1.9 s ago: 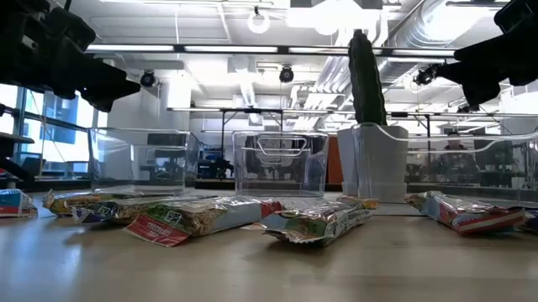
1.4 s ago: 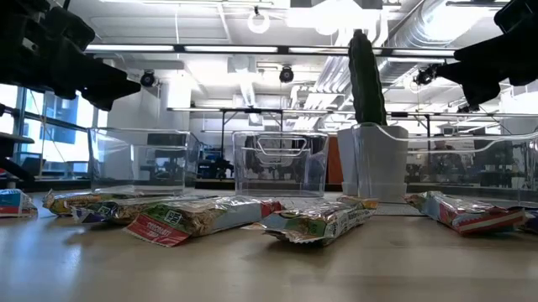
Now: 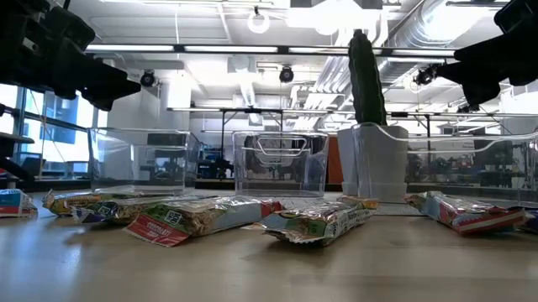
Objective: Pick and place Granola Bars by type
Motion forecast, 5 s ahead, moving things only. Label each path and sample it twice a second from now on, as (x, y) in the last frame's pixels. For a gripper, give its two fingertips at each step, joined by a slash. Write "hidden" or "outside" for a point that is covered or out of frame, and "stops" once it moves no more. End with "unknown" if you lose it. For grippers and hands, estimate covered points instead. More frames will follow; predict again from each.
robot's left gripper: (139, 90)/(126, 80) (140, 87)/(127, 76) (139, 90)/(126, 80) (133, 77)/(117, 59) (133, 69)/(120, 43) (147, 67)/(141, 45) (150, 75)/(149, 57) (160, 0)/outside (178, 21)/(183, 6) (44, 38)/(44, 26) outside
robot's right gripper: (454, 56)/(439, 69) (454, 56)/(439, 69) (454, 56)/(439, 69) (454, 56)/(439, 69) (453, 59)/(439, 68) (457, 59)/(441, 64) (455, 48)/(440, 55) (451, 52)/(437, 57) stops

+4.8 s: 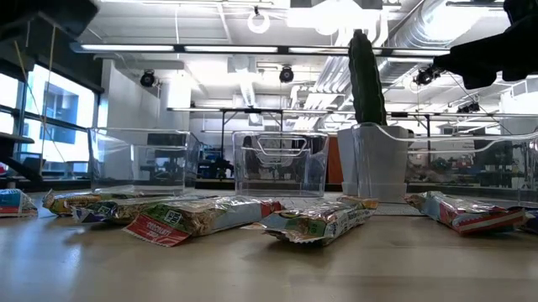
robot's left gripper: outside outside outside outside outside outside outside outside outside outside outside/(4, 106)

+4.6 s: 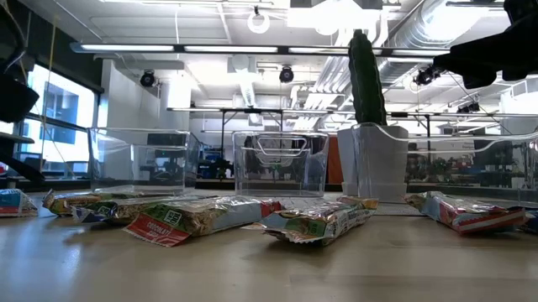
dark blue granola bar: hidden (57, 58) (87, 76) (136, 105) (148, 140) (170, 174) (166, 181) stops
clear plastic bin: (144, 162) (144, 162) (144, 162) (144, 162) (144, 162) (160, 157) (162, 162) stops
robot's left gripper: outside (30, 81)/(41, 79) (139, 68)/(148, 69) (163, 96)/(172, 98) (164, 142)/(166, 146) (182, 172)/(183, 176) (164, 158)/(161, 165) (178, 83)/(183, 82) (163, 50)/(172, 46) (154, 86)/(170, 78) (173, 120)/(188, 109)
robot's right gripper: (450, 52)/(437, 59) (450, 52)/(437, 59) outside outside outside outside outside outside outside/(416, 2) outside (377, 22)/(364, 28)

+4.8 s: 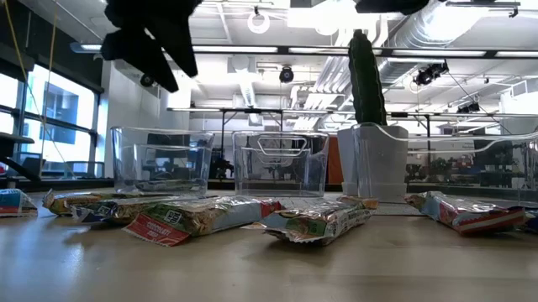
dark blue granola bar: (140, 210) (140, 210) (140, 210) (138, 209) (147, 155) (171, 64) (178, 81) (167, 150) (160, 169) (161, 178) (162, 184)
robot's left gripper: (180, 92)/(197, 78) (177, 155)/(194, 146) (167, 198)/(187, 192) (152, 227)/(170, 229) (164, 186)/(170, 186) (194, 43)/(197, 42) (168, 72)/(172, 75) (172, 155)/(176, 156) (169, 169)/(173, 169) (169, 172)/(173, 172) (168, 182)/(173, 182)
robot's right gripper: (367, 1)/(358, 9) (380, 28)/(367, 35) (381, 31)/(367, 38) (384, 35)/(370, 41) (389, 34)/(373, 41) (394, 31)/(377, 41) (398, 38)/(381, 47) stops

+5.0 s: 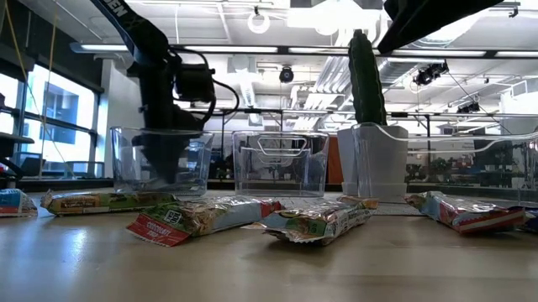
dark blue granola bar: (532, 221) (532, 221) (532, 221) (532, 221) (529, 221) (522, 221) (449, 188) (331, 133) (214, 77) (181, 111) (162, 152)
red and light blue granola bar: (467, 212) (467, 212) (467, 212) (467, 212) (462, 212) (448, 210) (439, 210) (434, 209) (428, 209) stops
robot's left gripper: (168, 182)/(173, 182) (170, 181)/(175, 182) (170, 179)/(177, 179) (190, 137)/(197, 134) (195, 133)/(203, 127) (196, 132)/(205, 125) (196, 132)/(204, 125) (191, 118)/(199, 111) (182, 58)/(189, 50) (171, 55)/(178, 47) (171, 56)/(178, 47)
robot's right gripper: (399, 39)/(381, 48) (399, 40)/(382, 48) (450, 62)/(421, 78) outside outside outside (496, 208)/(492, 207) outside (199, 35)/(199, 35) (171, 124)/(171, 124) (169, 127)/(173, 123)

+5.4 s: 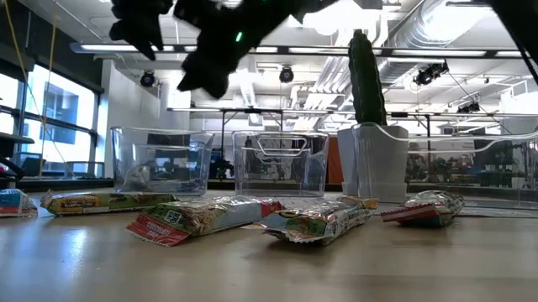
red and light blue granola bar: (10, 204) (10, 204) (10, 204) (10, 204) (10, 204) (10, 204) (14, 202) (28, 187) (126, 104) (259, 65) (279, 120)
green and yellow granola bar: (108, 203) (108, 203) (108, 203) (108, 203) (108, 203) (108, 203) (113, 202) (131, 201) (151, 201) stops
robot's left gripper: (155, 60)/(162, 51) (105, 29)/(111, 13) (1, 71)/outside (19, 139)/(1, 131) (16, 157)/outside (26, 161)/outside (25, 200)/outside (19, 215)/outside (146, 98)/(135, 87) (276, 54)/(279, 51) (278, 146)/(283, 147)
robot's right gripper: (182, 86)/(186, 79) (266, 9)/(269, 7) (299, 9)/(301, 10) (299, 9)/(300, 10) (299, 9)/(300, 10) (299, 9)/(300, 10) (299, 9)/(300, 10) (297, 6)/(298, 9) (312, 11)/(312, 14) (377, 24)/(374, 27) (404, 78)/(397, 79)

